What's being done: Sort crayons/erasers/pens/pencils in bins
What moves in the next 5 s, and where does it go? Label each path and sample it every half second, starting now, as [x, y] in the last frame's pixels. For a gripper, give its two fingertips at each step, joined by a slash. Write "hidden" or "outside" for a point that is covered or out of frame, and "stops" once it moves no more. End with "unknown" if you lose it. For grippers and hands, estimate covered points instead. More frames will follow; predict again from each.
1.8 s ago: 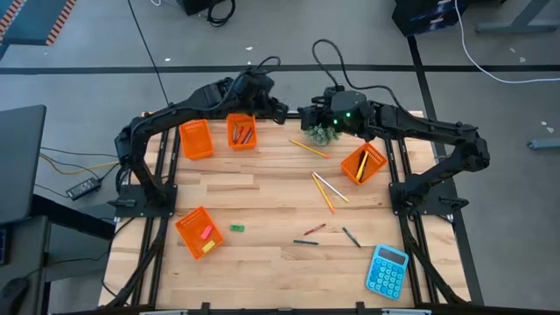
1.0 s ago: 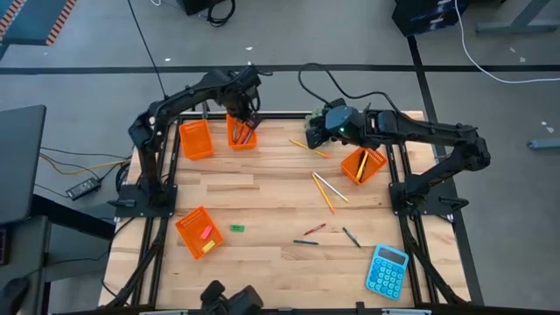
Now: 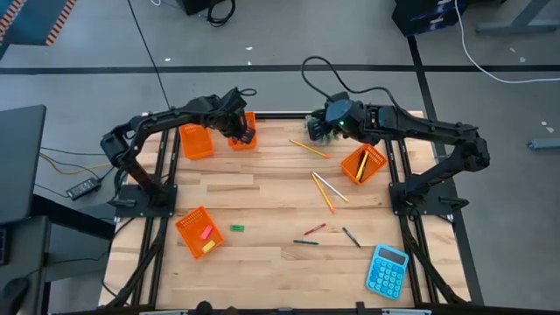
robot's left gripper: [241, 136]/[243, 136] [242, 141]/[243, 142] [245, 139]/[246, 139] [241, 131]/[243, 131] [244, 140]/[246, 140] [244, 138]/[248, 139] [246, 127]/[250, 129] [254, 152]/[255, 156] [233, 197]/[232, 203] [235, 205]/[232, 218] [238, 217]/[236, 230]
robot's right gripper: [316, 116]/[324, 112] [321, 109]/[330, 106] [321, 108]/[331, 105] [322, 108]/[331, 105] [322, 110]/[331, 108] [322, 110]/[331, 108] [317, 119]/[325, 117] [317, 152]/[323, 147] [314, 194]/[319, 186] [315, 197]/[322, 192] [313, 196]/[321, 193]

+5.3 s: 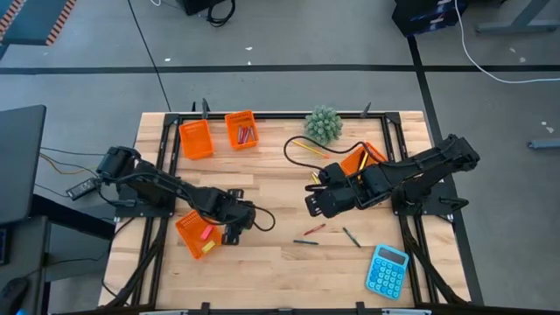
robot's left gripper: [243, 215]/[242, 227] [240, 222]/[239, 235] [238, 224]/[237, 235] [238, 226]/[238, 232] [242, 227]/[242, 232] [230, 222]/[229, 227] [214, 219]/[214, 223] [195, 224]/[195, 228] [193, 223]/[195, 228] [197, 226]/[199, 231] [194, 224]/[199, 237]
robot's right gripper: [314, 197]/[322, 193] [316, 201]/[324, 195] [318, 202]/[325, 196] [317, 199]/[325, 193] [317, 198]/[324, 192] [317, 197]/[324, 191] [317, 197]/[324, 190] [316, 196]/[324, 190] [315, 191]/[323, 185] [319, 186]/[327, 182] [321, 181]/[329, 176]

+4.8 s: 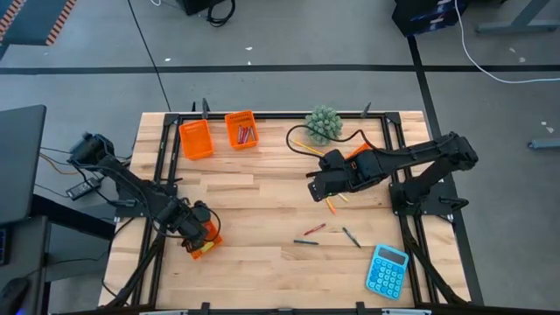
yellow pencil: [323, 192] [323, 192] [323, 192] [323, 192] [323, 192] [323, 192] [320, 194] [317, 192] [301, 190] [276, 176] [245, 163]
robot's left gripper: [195, 224]/[198, 235] [197, 225]/[201, 239] [194, 218]/[199, 231] [219, 207]/[225, 217] [241, 198]/[245, 205] [244, 194]/[249, 201] [244, 196]/[248, 202] [244, 196]/[248, 202] [243, 194]/[247, 199] [235, 176]/[239, 179] [223, 161]/[226, 165]
robot's right gripper: [322, 182]/[331, 178] [318, 181]/[327, 176] [319, 185]/[327, 181] [325, 204]/[333, 200] [332, 207]/[339, 204] [331, 212]/[337, 208] [331, 212]/[334, 209] [329, 210]/[331, 209] [310, 208]/[311, 207] [284, 196]/[286, 195] [252, 190]/[254, 189]

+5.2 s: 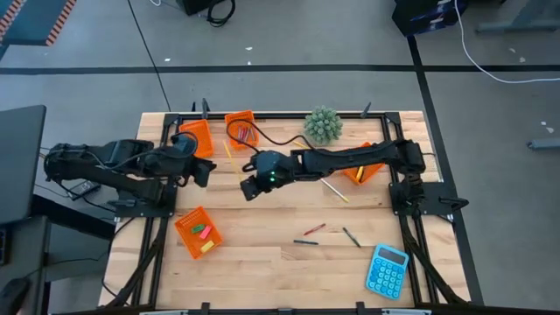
yellow pencil: [233, 162] [233, 160] [235, 169] [238, 172] [236, 170] [221, 165] [206, 156] [200, 144] [195, 133] [193, 130] [197, 137]
robot's left gripper: [213, 162]/[218, 165] [218, 156]/[226, 158] [236, 162]/[247, 163] [239, 165]/[246, 166] [242, 165]/[243, 165] [220, 159]/[221, 160] [206, 148]/[208, 148] [196, 141]/[197, 141] [197, 125]/[199, 126] [196, 126]/[198, 127] [197, 136]/[199, 137]
robot's right gripper: [243, 188]/[244, 188] [242, 185]/[243, 184] [242, 194]/[244, 193] [245, 195]/[247, 194] [247, 194]/[250, 191] [252, 206]/[258, 202] [254, 218]/[260, 212] [256, 225]/[261, 219] [256, 228]/[262, 222] [255, 221]/[260, 215] [255, 220]/[260, 215]

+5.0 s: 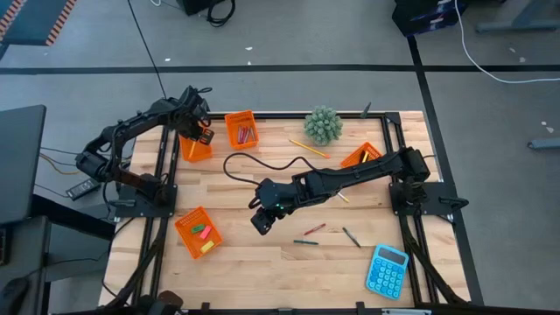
robot's left gripper: [197, 136]/[199, 137] [198, 134]/[200, 135] [195, 134]/[198, 135] [199, 123]/[201, 124] [215, 148]/[216, 149] [230, 164]/[230, 166] [240, 179]/[241, 181] [244, 173]/[245, 175] [245, 169]/[246, 171] stops
robot's right gripper: [255, 220]/[260, 215] [255, 221]/[260, 215] [287, 219]/[294, 213] [308, 216]/[313, 210] [310, 190]/[315, 184] [314, 177]/[319, 171] [317, 184]/[322, 179] [319, 183]/[323, 177] [319, 184]/[322, 179] [319, 182]/[320, 181] [315, 176]/[316, 175]

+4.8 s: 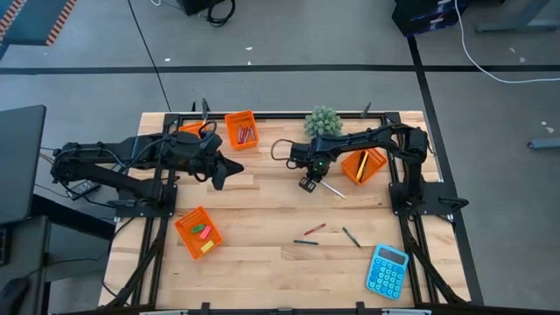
white pencil: [326, 186] [320, 182] [291, 157] [280, 142] [273, 136] [270, 136] stops
robot's left gripper: [243, 167]/[244, 169] [243, 167]/[244, 169] [244, 157]/[245, 159] [256, 160]/[260, 163] [254, 145]/[265, 151] [260, 142]/[272, 149] [262, 144]/[273, 150] [263, 144]/[272, 149] [263, 145]/[271, 150] [266, 147]/[269, 150] [267, 151]/[268, 152]
robot's right gripper: [316, 178]/[317, 177] [310, 174]/[311, 172] [286, 140]/[287, 140] [279, 128]/[281, 128] [274, 123]/[275, 123] [271, 125]/[272, 125] stops

